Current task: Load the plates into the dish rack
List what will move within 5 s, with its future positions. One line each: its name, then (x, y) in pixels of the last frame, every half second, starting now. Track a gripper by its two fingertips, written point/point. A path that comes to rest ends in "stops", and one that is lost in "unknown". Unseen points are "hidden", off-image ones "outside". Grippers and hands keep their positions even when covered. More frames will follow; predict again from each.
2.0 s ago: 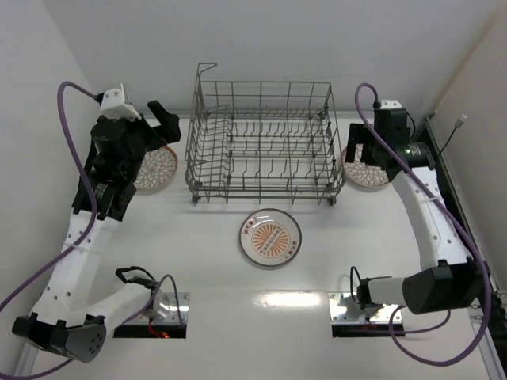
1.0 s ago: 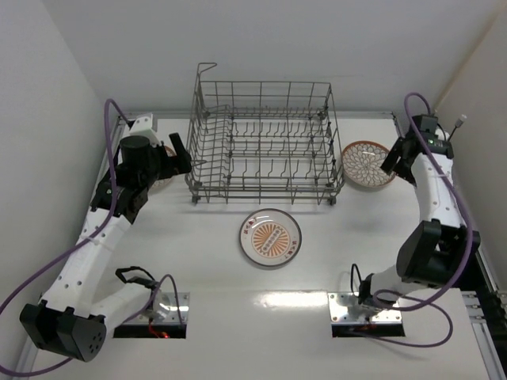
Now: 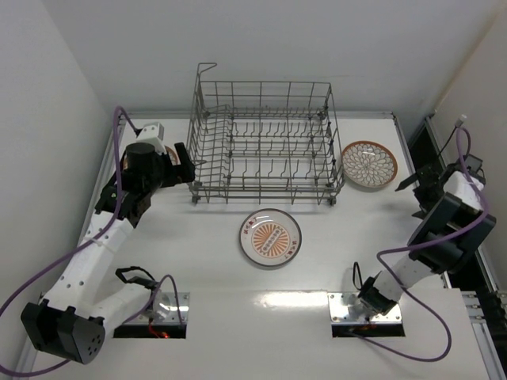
brown-rimmed floral plate: (369, 165) (369, 165) (369, 165) (369, 165) (369, 165) (366, 164) (371, 165) (381, 155) (383, 137) (367, 121) (350, 124)
robot's left gripper: (166, 170)/(194, 166) (168, 171)/(196, 167) (170, 171)/(198, 168) (177, 170)/(204, 167) (179, 170)/(206, 168) stops
robot's right gripper: (398, 190)/(412, 212) (391, 193)/(403, 216) (385, 191)/(393, 213) (385, 181)/(391, 202) (382, 172)/(386, 185) (379, 179)/(380, 180) (385, 178)/(385, 178) (394, 176)/(395, 176) (399, 153)/(400, 154) (390, 131)/(391, 131) (355, 135)/(355, 135)

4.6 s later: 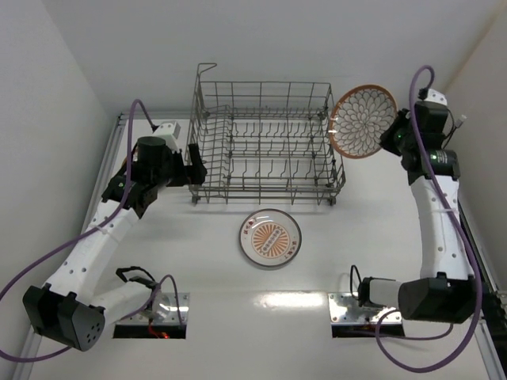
brown-rimmed floral plate: (362, 121) (348, 124) (335, 128) (330, 134) (325, 139) (322, 139) (322, 140) (322, 143) (323, 144) (318, 144) (319, 149)
robot's left gripper: (179, 171)/(207, 170) (179, 173)/(207, 172) (180, 174)/(208, 173) (181, 175)/(210, 174) (183, 175)/(211, 174) (184, 175)/(212, 175) (184, 176)/(212, 176) (186, 176)/(214, 177) (191, 178)/(219, 179) stops
robot's right gripper: (384, 134)/(384, 134) (353, 133)/(354, 133) (355, 131)/(356, 131) (345, 137)/(346, 137) (340, 140)/(341, 140) (337, 140)/(338, 140) (336, 144)/(337, 144) (337, 148)/(338, 148) (339, 150)/(340, 150) (336, 149)/(337, 149) (333, 158)/(334, 158)

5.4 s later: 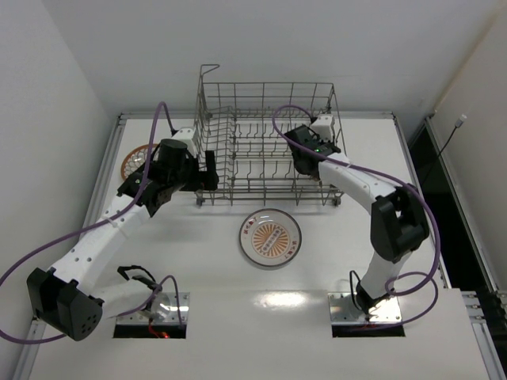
robot's right gripper: (334, 160)/(335, 160) (326, 172)/(344, 171) (327, 163)/(355, 164) (337, 145)/(369, 150) (338, 195)/(366, 203) (306, 243)/(322, 256) (296, 245)/(308, 261) (292, 240)/(303, 255) (286, 240)/(294, 251) (286, 242)/(289, 247) (291, 248)/(291, 248)

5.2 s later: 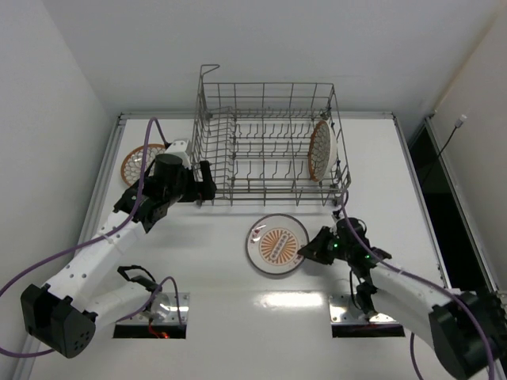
orange sunburst plate: (277, 244) (290, 251) (301, 233) (312, 187) (310, 111) (313, 92) (315, 91) (309, 106) (317, 113) (316, 125) (314, 133)
robot's left gripper: (189, 187)/(216, 186) (189, 187)/(216, 186) (189, 187)/(217, 186) (190, 184)/(218, 183) (192, 167)/(221, 165) (183, 152)/(214, 145) (188, 153)/(219, 147) (194, 150)/(225, 146) (197, 151)/(228, 147) (198, 155)/(228, 150) (203, 158)/(234, 155)
robot's right gripper: (299, 253)/(299, 253) (311, 257)/(311, 257) (326, 240)/(326, 240) (341, 196)/(341, 196) (336, 116)/(336, 116) (337, 95)/(337, 95) (335, 96)/(335, 96) (325, 106)/(325, 106) (335, 112)/(335, 112) (328, 121)/(328, 121) (326, 129)/(327, 129)

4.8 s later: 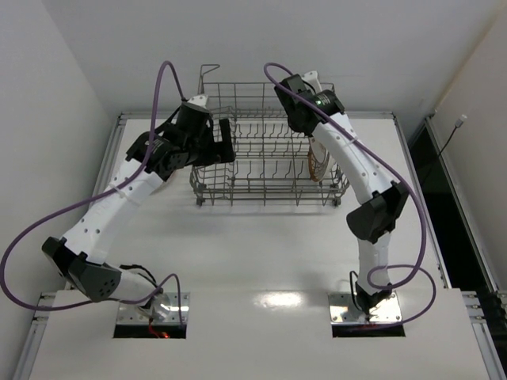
orange sunburst plate: (315, 131) (311, 138) (308, 146) (308, 153) stops
robot's left gripper: (203, 158)/(234, 154) (202, 158)/(233, 155) (201, 158)/(232, 154) (201, 157)/(232, 154) (200, 157)/(231, 154) (199, 158)/(231, 155) (199, 159)/(230, 156) (198, 160)/(230, 157) (199, 161)/(230, 158) (198, 163)/(229, 160) (186, 161)/(217, 155)
robot's right gripper: (328, 127)/(328, 127) (322, 132)/(322, 132) (318, 140)/(318, 140) (318, 147)/(318, 147) (320, 148)/(320, 148) (322, 150)/(322, 150) (322, 154)/(324, 154) (317, 163)/(326, 163) (315, 157)/(326, 157) (316, 145)/(328, 145) (301, 129)/(318, 129)

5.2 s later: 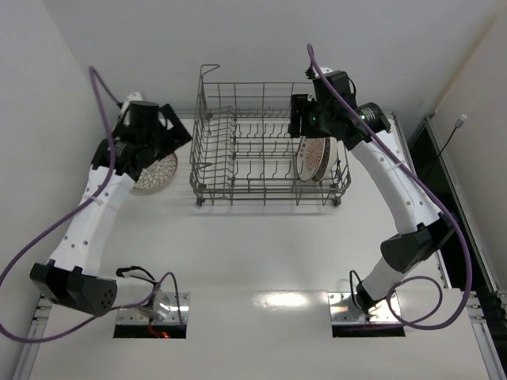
brown-rimmed floral plate: (149, 167) (149, 167) (149, 167) (149, 167) (149, 167) (149, 169) (145, 164) (141, 133) (154, 97) (191, 98) (249, 123)
robot's left gripper: (160, 152)/(187, 135) (129, 187)/(138, 159) (145, 198)/(149, 174) (146, 202)/(146, 178) (148, 188)/(147, 174) (150, 188)/(150, 188) (145, 189)/(145, 189) (132, 156)/(132, 156) (148, 115)/(148, 114) (184, 127)/(184, 127) (229, 136)/(230, 136)
robot's right gripper: (292, 129)/(307, 129) (285, 147)/(299, 145) (286, 147)/(300, 145) (289, 153)/(305, 150) (292, 148)/(308, 145) (294, 149)/(311, 146) (291, 150)/(308, 146) (285, 150)/(300, 147) (268, 138)/(279, 137) (265, 126)/(275, 129) (273, 123)/(283, 128)

